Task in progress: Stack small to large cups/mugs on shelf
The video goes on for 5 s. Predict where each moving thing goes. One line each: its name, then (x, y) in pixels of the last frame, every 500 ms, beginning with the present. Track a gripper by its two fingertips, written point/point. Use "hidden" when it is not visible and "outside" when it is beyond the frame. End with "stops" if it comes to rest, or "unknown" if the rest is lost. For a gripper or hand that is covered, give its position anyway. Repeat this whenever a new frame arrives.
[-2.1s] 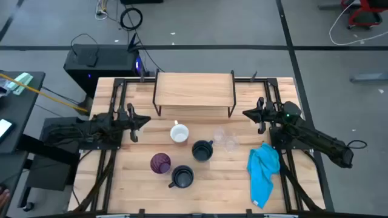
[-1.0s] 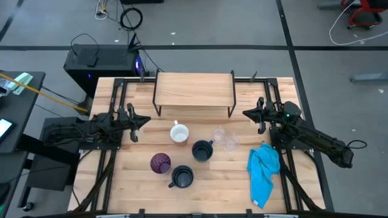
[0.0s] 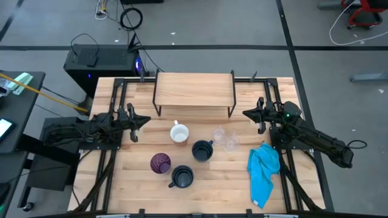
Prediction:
robot's left gripper: (151, 118)/(151, 119) (151, 118)/(151, 119) (151, 118)/(151, 119) (151, 118)/(151, 119) (151, 118)/(151, 119) (150, 124)/(150, 124) (156, 140)/(156, 141) (152, 141)/(153, 145) (152, 148)/(153, 152) (150, 149)/(153, 155) (151, 151)/(155, 158)

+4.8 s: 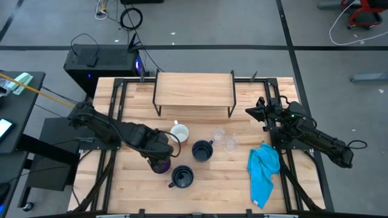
purple translucent cup: (161, 163) (161, 163) (161, 163) (161, 164) (162, 162) (160, 158) (175, 142) (181, 121) (176, 106) (172, 90) (170, 90)
robot's left gripper: (151, 152)/(155, 159) (153, 153)/(157, 158) (156, 154)/(159, 158) (158, 154)/(159, 156) (158, 155)/(159, 155) (156, 148)/(156, 148) (169, 131)/(169, 131) (171, 111)/(171, 111) (164, 87)/(164, 87) (162, 83)/(162, 83) (161, 85)/(161, 85)

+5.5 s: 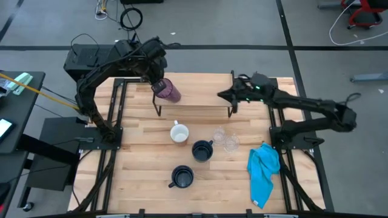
purple translucent cup: (167, 90) (167, 90) (167, 89) (166, 89) (166, 89) (166, 89) (166, 89) (166, 87) (166, 85) (162, 85) (159, 88)
robot's left gripper: (159, 81)/(159, 81) (158, 81)/(158, 81) (158, 80)/(158, 81) (158, 80)/(158, 81) (158, 80)/(158, 80) (158, 80)/(158, 81) (158, 79)/(159, 83) (153, 70)/(157, 79) (157, 77)/(159, 85) (149, 87)/(151, 94) (147, 96)/(148, 103)
robot's right gripper: (216, 94)/(216, 94) (200, 84)/(201, 80) (187, 97)/(189, 81) (175, 99)/(176, 83) (169, 100)/(170, 84) (168, 100)/(168, 86) (168, 100)/(168, 86) (168, 99)/(169, 85) (169, 95)/(170, 82) (162, 95)/(163, 82) (158, 100)/(160, 87)

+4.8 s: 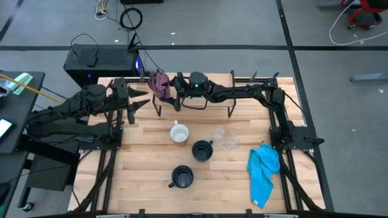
robot's left gripper: (148, 93)/(150, 99) (146, 100)/(147, 105) stops
robot's right gripper: (159, 98)/(161, 85) (158, 100)/(160, 88) (158, 101)/(161, 88) (159, 100)/(162, 87) (161, 101)/(164, 87) (161, 102)/(164, 88) (164, 103)/(167, 89) (168, 106)/(170, 91) (175, 108)/(175, 93) (173, 111)/(172, 96) (171, 109)/(171, 94)

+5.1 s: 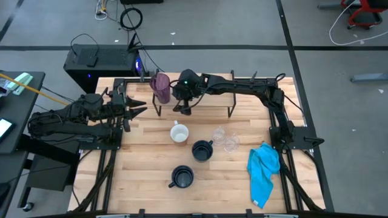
white and terracotta mug: (179, 134) (179, 134) (179, 134) (179, 134) (179, 134) (179, 134) (179, 134) (180, 134) (180, 134) (181, 132) (182, 126)
robot's right gripper: (173, 110)/(172, 95) (180, 114)/(179, 99) (182, 130)/(179, 115) (177, 143)/(175, 128) (174, 146)/(175, 132) (173, 143)/(176, 132) (174, 145)/(176, 136) (175, 143)/(176, 139) (176, 143)/(177, 142) (179, 144)/(179, 143) (180, 136)/(180, 135)

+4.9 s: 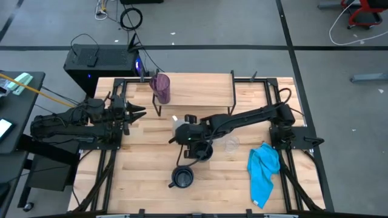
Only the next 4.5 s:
white and terracotta mug: (181, 129) (184, 114) (186, 97) (186, 95) (186, 92) (187, 90) stops
robot's right gripper: (180, 139)/(180, 138) (182, 122)/(182, 121) (182, 106)/(183, 105) (184, 99)/(184, 98) (184, 97)/(184, 97) (183, 97)/(184, 95) (183, 96)/(184, 94) stops

